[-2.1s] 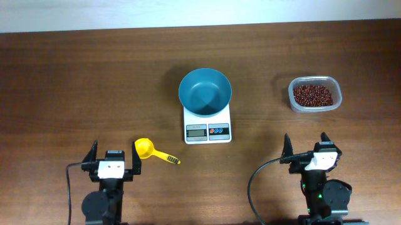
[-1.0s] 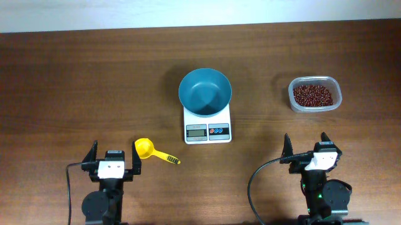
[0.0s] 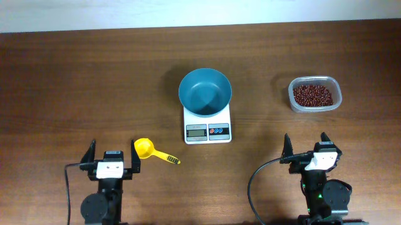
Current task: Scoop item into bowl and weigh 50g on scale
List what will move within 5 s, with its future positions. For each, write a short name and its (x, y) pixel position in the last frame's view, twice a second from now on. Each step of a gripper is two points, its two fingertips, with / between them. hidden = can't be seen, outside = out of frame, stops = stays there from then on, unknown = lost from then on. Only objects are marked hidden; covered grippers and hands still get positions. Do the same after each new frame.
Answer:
robot's left gripper: (95, 140)/(131, 140) (78, 133)/(120, 132) (67, 123)/(112, 123) (100, 149)/(137, 153) (110, 140)/(145, 143) (116, 156)/(146, 145) (112, 163)/(141, 148) (116, 165)/(143, 149) (121, 160)/(143, 145) (128, 165)/(143, 152) (142, 155)/(142, 155)

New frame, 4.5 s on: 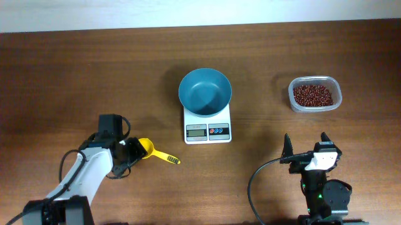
yellow measuring scoop: (154, 152) (151, 151) (147, 149) (147, 147) (152, 143) (174, 138) (173, 135) (174, 133) stops
robot's left gripper: (128, 165)/(143, 152) (142, 155)/(142, 155) (123, 147)/(123, 147) (126, 150)/(127, 150) (134, 149)/(134, 149) (157, 141)/(157, 140) (155, 139)/(156, 139) (159, 140)/(159, 140) (159, 140)/(159, 140) (161, 141)/(161, 141) (162, 139)/(162, 139)
robot's right gripper: (288, 134)/(322, 133) (288, 134)/(322, 133) (288, 134)/(322, 133) (276, 136)/(303, 133) (252, 166)/(255, 155) (250, 142)/(253, 138) (245, 137)/(267, 135) (215, 147)/(232, 137) (196, 136)/(206, 131) (194, 134)/(199, 131) (193, 134)/(198, 132)

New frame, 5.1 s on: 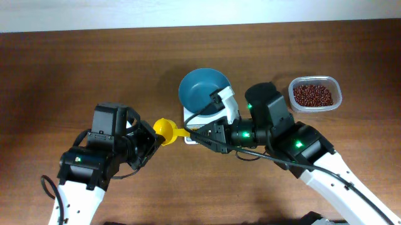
yellow measuring scoop: (177, 133) (182, 132) (184, 132) (184, 133) (184, 134) (184, 134) (184, 134) (188, 131) (200, 125) (243, 124) (273, 129)
robot's left gripper: (162, 139)/(163, 139) (170, 137)/(170, 137) (170, 137)/(170, 137) (171, 138)/(171, 138) (169, 139)/(169, 139) (168, 139)/(168, 139) (168, 139)/(168, 139) (165, 141)/(169, 137) (148, 146)/(169, 126) (131, 155)/(152, 133) (130, 155)/(151, 134)
robot's right gripper: (191, 136)/(195, 133) (190, 135)/(194, 133) (191, 135)/(194, 133) (188, 133)/(190, 132) (187, 134)/(189, 134) (188, 135)/(189, 135) (188, 136)/(189, 136) (189, 136)/(189, 136) (205, 124)/(205, 124) (241, 133)/(241, 133) (270, 137)/(270, 137)

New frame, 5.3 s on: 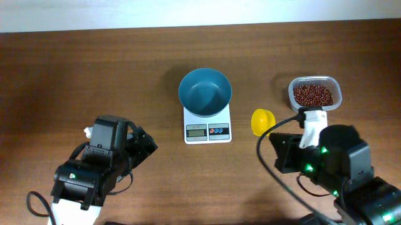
yellow measuring scoop: (270, 129) (307, 129) (300, 128) (265, 126) (261, 122) (277, 116) (304, 119) (327, 124) (328, 121) stops
robot's left gripper: (128, 159)/(151, 139) (126, 160)/(153, 139) (126, 160)/(154, 141) (127, 161)/(155, 142) (124, 163)/(152, 144) (125, 160)/(154, 142) (129, 141)/(156, 123) (167, 129)/(167, 129) (206, 141)/(206, 141) (212, 135)/(212, 135) (215, 128)/(215, 128)
robot's right gripper: (271, 135)/(271, 135) (326, 132)/(326, 132) (295, 136)/(295, 136) (267, 130)/(267, 130) (267, 129)/(267, 129) (278, 123)/(278, 123) (310, 123)/(310, 123) (332, 132)/(332, 132) (331, 124)/(331, 124) stops

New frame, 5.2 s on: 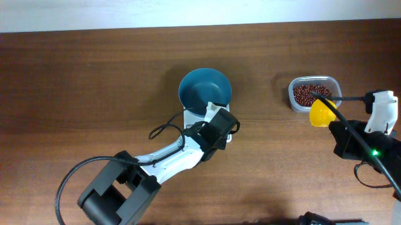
robot's left gripper: (214, 129)/(214, 129) (213, 128)/(213, 128) (213, 129)/(213, 129) (214, 130)/(214, 130) (209, 134)/(209, 134) (192, 142)/(192, 142) (179, 153)/(179, 153) (175, 153)/(175, 153) (161, 146)/(190, 163) (159, 142)/(188, 163) (142, 145)/(169, 166)

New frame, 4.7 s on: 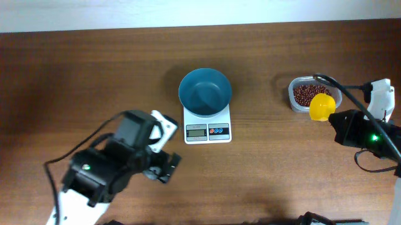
robot's left gripper: (145, 141)/(175, 160) (145, 147)/(170, 172) (130, 143)/(157, 167) (129, 141)/(156, 164) (134, 136)/(159, 163) (142, 132)/(163, 162) stops

